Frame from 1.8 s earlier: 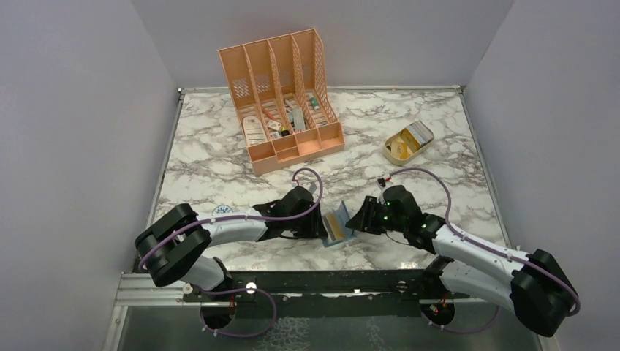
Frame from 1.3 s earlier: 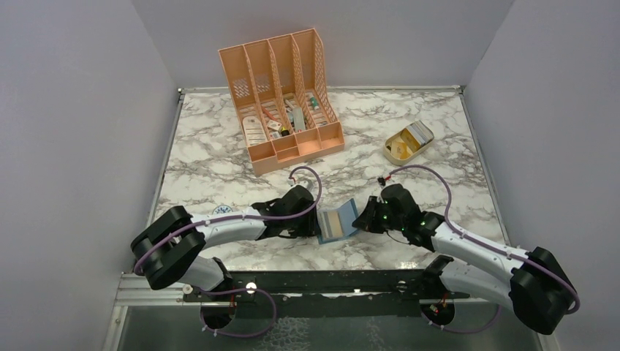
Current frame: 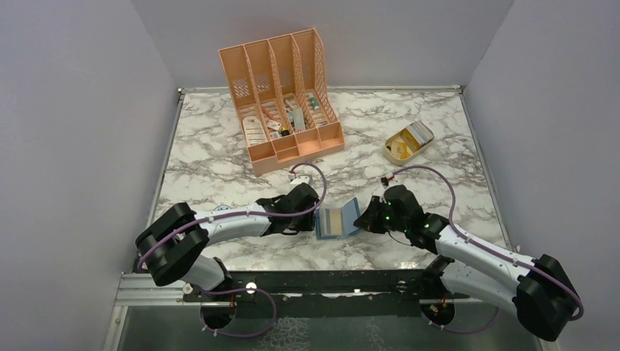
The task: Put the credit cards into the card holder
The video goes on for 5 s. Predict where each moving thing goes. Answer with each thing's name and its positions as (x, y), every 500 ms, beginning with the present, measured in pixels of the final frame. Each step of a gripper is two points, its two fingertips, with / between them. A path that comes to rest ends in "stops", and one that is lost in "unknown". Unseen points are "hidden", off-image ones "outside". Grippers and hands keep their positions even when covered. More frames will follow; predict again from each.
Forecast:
robot's left gripper: (304, 222)/(313, 223) (300, 220)/(310, 221) (315, 218)/(333, 223) (312, 216)/(331, 222) (311, 216)/(318, 218) (317, 222)/(320, 223) (320, 223)/(322, 224) (322, 222)/(324, 222) (325, 222)/(332, 223) (321, 206)/(327, 206) (327, 213)/(330, 213)
robot's right gripper: (356, 222)/(357, 222) (357, 223)/(359, 223) (357, 223)/(359, 223) (357, 223)/(359, 223) (356, 223)/(360, 223) (340, 220)/(347, 221) (334, 225)/(341, 226) (334, 222)/(338, 222) stops

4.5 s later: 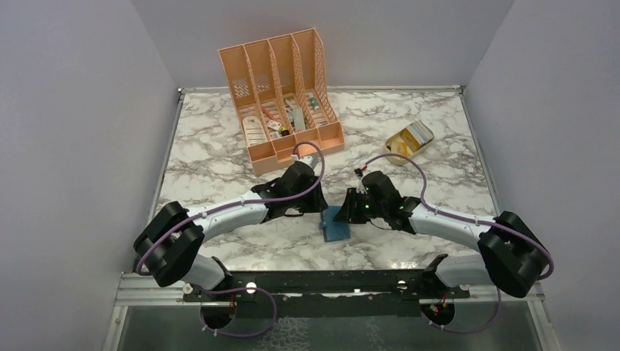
robot's left gripper: (321, 206)/(327, 206) (327, 213)/(330, 214) (325, 213)/(328, 213) (325, 213)/(328, 213) (323, 213)/(326, 214) (322, 214)/(325, 214) (321, 214)/(325, 214) (324, 213)/(329, 213) (332, 220)/(335, 220) stops

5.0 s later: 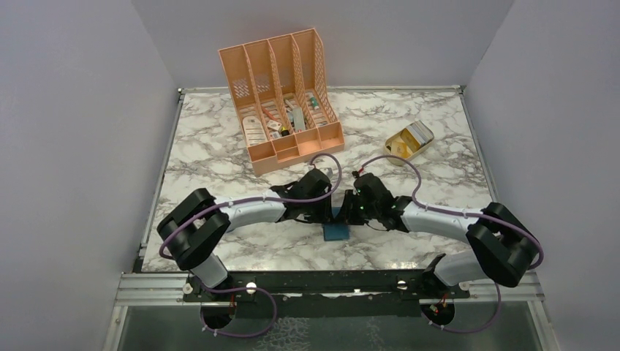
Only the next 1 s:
robot's left gripper: (328, 220)/(332, 220) (306, 174)/(333, 178) (282, 176)/(308, 180)
robot's right gripper: (335, 219)/(338, 220) (343, 174)/(364, 174) (365, 182)/(386, 182)

